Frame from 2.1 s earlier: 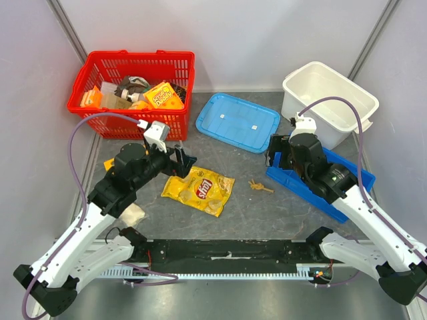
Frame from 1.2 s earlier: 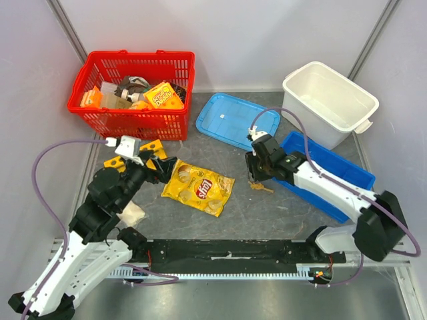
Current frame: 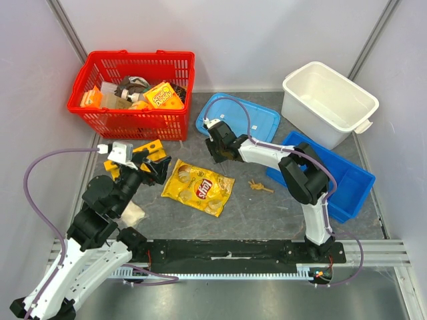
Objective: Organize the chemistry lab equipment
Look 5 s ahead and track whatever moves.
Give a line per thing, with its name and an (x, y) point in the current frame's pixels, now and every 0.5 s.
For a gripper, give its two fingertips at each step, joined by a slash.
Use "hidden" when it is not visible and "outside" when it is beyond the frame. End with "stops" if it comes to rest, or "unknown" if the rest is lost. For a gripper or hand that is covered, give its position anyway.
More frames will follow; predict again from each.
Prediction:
glass test tube: (219, 160) (219, 160) (219, 160) (221, 157) (219, 155) (216, 156) (216, 159) (214, 161) (208, 161) (195, 159) hidden
robot's left gripper: (150, 150)/(170, 155) (154, 150)/(173, 155) (160, 153)/(177, 155) (169, 157)/(185, 156) (183, 152)/(199, 150) (192, 148)/(205, 145) (200, 148)/(210, 145) (203, 149)/(209, 147) (204, 149)/(207, 148) (175, 141)/(178, 140) (138, 128)/(142, 127)
robot's right gripper: (214, 159)/(220, 156) (216, 160)/(221, 158) (217, 159)/(220, 157) (217, 154)/(220, 152) (220, 161)/(222, 159) (217, 163)/(220, 161) (216, 165)/(219, 162) (215, 167)/(217, 164) (215, 170)/(220, 163) (213, 169)/(228, 152) (218, 170)/(234, 153)

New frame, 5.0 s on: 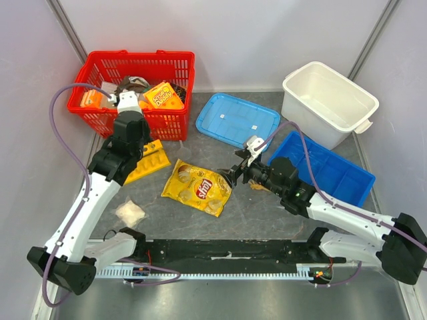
robot's right gripper: (218, 170)/(234, 153) (220, 168)/(236, 151) (220, 169)/(237, 152) (221, 169)/(237, 152) (221, 169)/(237, 152) (222, 170)/(238, 154) (222, 170)/(239, 153) (223, 171)/(239, 154) (223, 171)/(239, 154) (224, 170)/(240, 153) (226, 170)/(243, 155)

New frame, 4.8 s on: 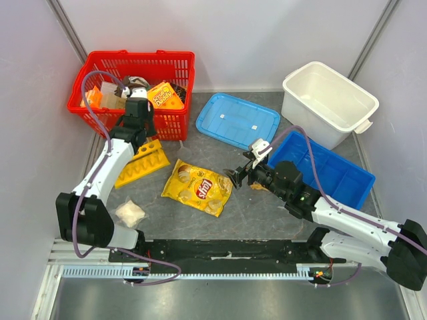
thin clear pipette: (239, 208) (239, 208) (239, 208) (239, 208) (239, 208) (253, 192) (272, 172) (285, 158) stops
robot's left gripper: (144, 128)/(150, 127) (137, 122)/(151, 120) (156, 152)/(167, 151) (154, 157)/(165, 156) stops
robot's right gripper: (224, 170)/(241, 153) (229, 166)/(246, 157) (231, 196)/(239, 191) (238, 206)/(243, 203) (239, 206)/(239, 206) (246, 183)/(246, 183) (290, 148)/(290, 148) (289, 150)/(290, 151) (287, 146)/(293, 148) (284, 148)/(290, 149) (240, 149)/(246, 149)

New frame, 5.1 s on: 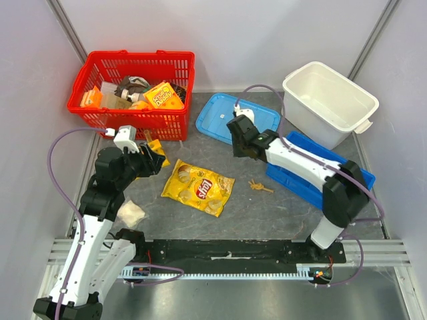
small clear glass flask: (230, 158) (230, 158) (230, 158) (230, 158) (234, 153) (257, 151) (300, 157) (305, 164) (303, 167) hidden hidden
robot's right gripper: (237, 150)/(243, 149) (228, 157)/(233, 156) (226, 161)/(231, 160) (228, 160)/(228, 160) (228, 153)/(229, 152) (256, 134)/(257, 134) (310, 158)/(311, 158) (309, 165)/(310, 166) (306, 171)/(309, 172) (306, 152)/(312, 153) (276, 170)/(281, 163)

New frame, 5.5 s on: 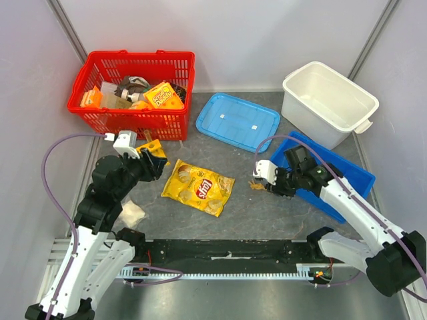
small clear vial: (282, 208) (282, 208) (282, 208) (282, 208) (282, 208) hidden hidden hidden (304, 159) (309, 167) (311, 169)
robot's right gripper: (273, 194)/(275, 185) (279, 208)/(279, 200) (278, 211)/(278, 203) (278, 211)/(277, 204) (277, 210)/(277, 204) (276, 208)/(276, 206) (276, 207)/(276, 207) (267, 190)/(267, 190) (292, 150)/(292, 150) (308, 157)/(310, 157) (309, 157)/(311, 158)

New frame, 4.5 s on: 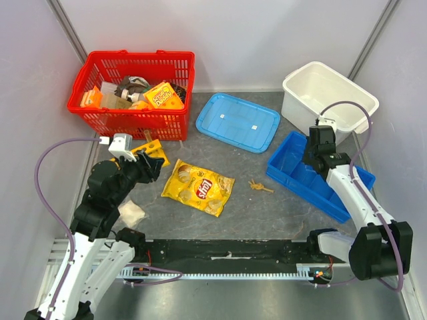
robot's right gripper: (308, 157)/(310, 157) (309, 157)/(311, 158) (305, 148)/(308, 148) (258, 168)/(265, 164) (252, 187)/(259, 181) (252, 185)/(254, 183) (254, 130)/(256, 129) (330, 84)/(333, 84) (330, 99)/(338, 99) (311, 95)/(320, 96) (239, 120)/(251, 117)

